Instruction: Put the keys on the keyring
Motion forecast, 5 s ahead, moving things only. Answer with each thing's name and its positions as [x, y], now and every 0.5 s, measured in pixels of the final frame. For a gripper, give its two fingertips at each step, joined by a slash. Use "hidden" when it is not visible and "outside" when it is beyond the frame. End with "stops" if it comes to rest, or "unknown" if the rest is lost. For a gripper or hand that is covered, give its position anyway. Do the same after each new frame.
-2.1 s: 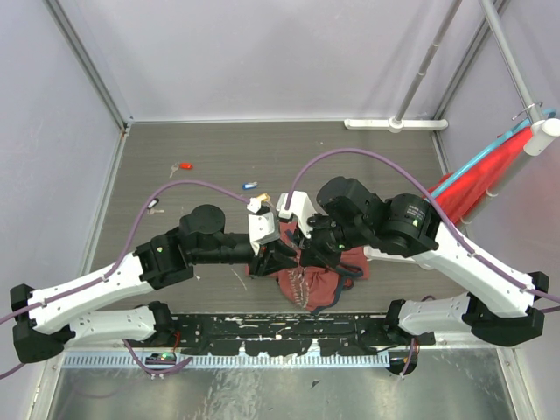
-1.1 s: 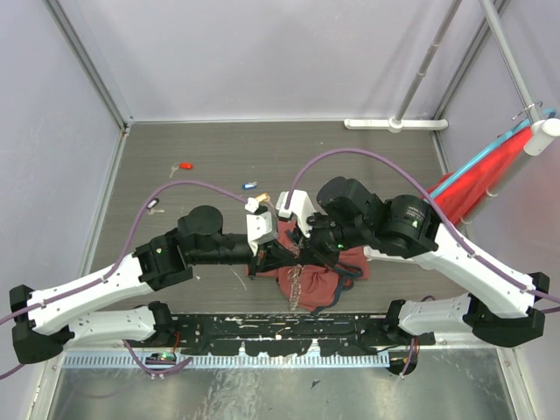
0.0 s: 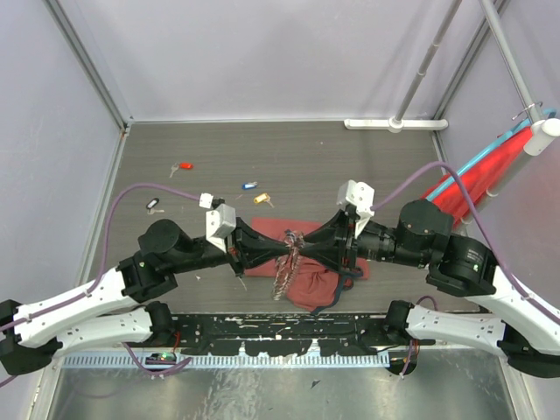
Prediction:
large metal keyring with small rings: [286, 264] [285, 262] [284, 261] [284, 261] [290, 262] [296, 263] [302, 266] [304, 273] [299, 276] [301, 270] [297, 266]
robot's left gripper: [289, 247]/[289, 247] [286, 242]/[286, 242] [286, 242]/[286, 242] [286, 242]/[286, 242] [284, 244]/[284, 254] [286, 243]/[287, 254] [292, 249]/[293, 258] [296, 252]/[297, 260] [298, 254]/[298, 259] [298, 256]/[298, 256] [290, 249]/[290, 249]
robot's right gripper: [299, 250]/[302, 238] [295, 251]/[298, 240] [290, 247]/[292, 237] [286, 244]/[287, 243] [293, 244]/[293, 244] [300, 247]/[300, 247] [302, 253]/[302, 253] [301, 257]/[301, 257] [299, 258]/[299, 258] [300, 257]/[301, 249] [305, 249]/[310, 238]

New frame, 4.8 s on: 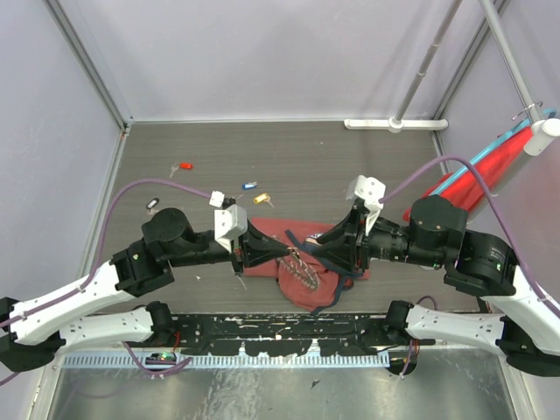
robot's right gripper: [309, 250]/[313, 239] [295, 250]/[300, 243] [296, 245]/[297, 244] [295, 246]/[297, 244] [296, 247]/[296, 246] [297, 245]/[297, 245] [298, 244]/[298, 244] [298, 249]/[302, 244] [295, 251]/[296, 250] stops

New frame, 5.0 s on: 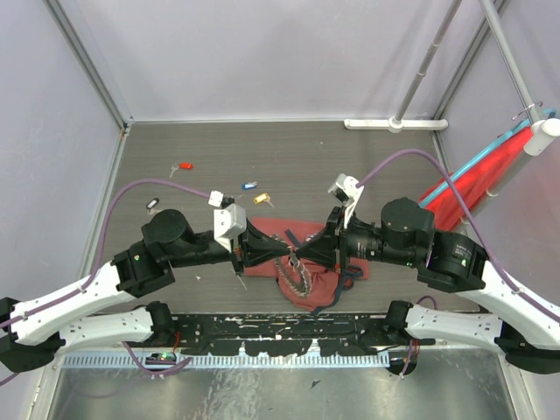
large metal keyring with small rings: [291, 266] [291, 267] [291, 268] [291, 275] [288, 278] [286, 281] [284, 280] [283, 282] [283, 284] [279, 291] [284, 282]
key with black tag: [294, 259] [294, 259] [294, 259] [295, 267] [292, 271] [290, 273] [290, 274] [290, 277] [291, 279] [283, 285] [286, 272]
robot's left gripper: [290, 249]/[290, 249] [290, 250]/[290, 250] [291, 251]/[291, 251] [293, 260]/[293, 260] [287, 264]/[287, 264] [283, 266]/[283, 266] [283, 266]/[283, 266] [283, 268]/[283, 268] [283, 270]/[283, 270] [280, 272]/[280, 272] [282, 262]/[282, 262]
robot's right gripper: [297, 250]/[298, 250] [298, 249]/[298, 249] [298, 248]/[298, 247] [299, 254]/[299, 254] [295, 259]/[295, 259] [293, 261]/[293, 261] [293, 261]/[293, 261] [291, 264]/[291, 264] [291, 265]/[291, 263] [302, 257]/[303, 255] [300, 259]/[303, 249]

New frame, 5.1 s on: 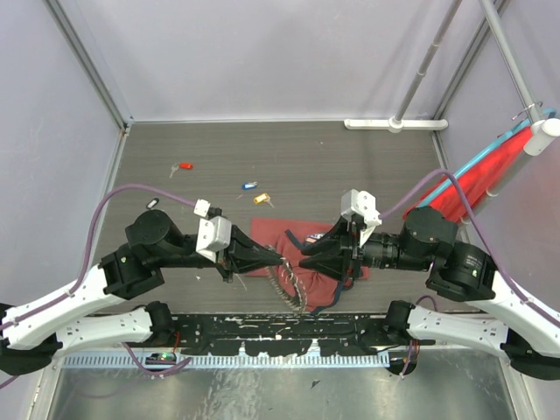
robot's right gripper: [297, 261]/[299, 251] [289, 262]/[290, 255] [289, 262]/[289, 254] [288, 266]/[289, 253] [290, 264]/[290, 259] [295, 261]/[295, 256] [294, 267]/[296, 251] [289, 271]/[290, 255] [293, 264]/[293, 259] [295, 262]/[295, 259] [296, 260]/[296, 258]

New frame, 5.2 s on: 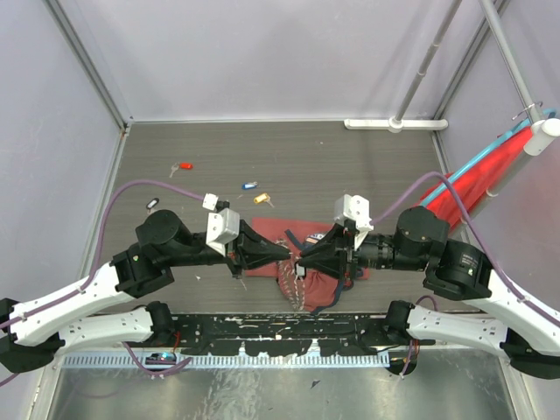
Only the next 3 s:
large metal keyring with small rings: [291, 275] [274, 253] [252, 233] [235, 230] stops
key with black tag: [300, 270] [279, 248] [254, 228] hidden [238, 225] [236, 232] [235, 234]
robot's left gripper: [291, 253]/[291, 253] [285, 241]/[285, 241] [250, 215]/[250, 215] [223, 218]/[223, 218] [230, 226]/[233, 227] [214, 216]/[242, 223] [190, 212]/[219, 217]
robot's right gripper: [299, 260]/[300, 253] [308, 247]/[316, 229] [318, 221]/[348, 205] [321, 220]/[353, 206] [321, 225]/[353, 211] [324, 222]/[357, 211] [343, 226]/[375, 215]

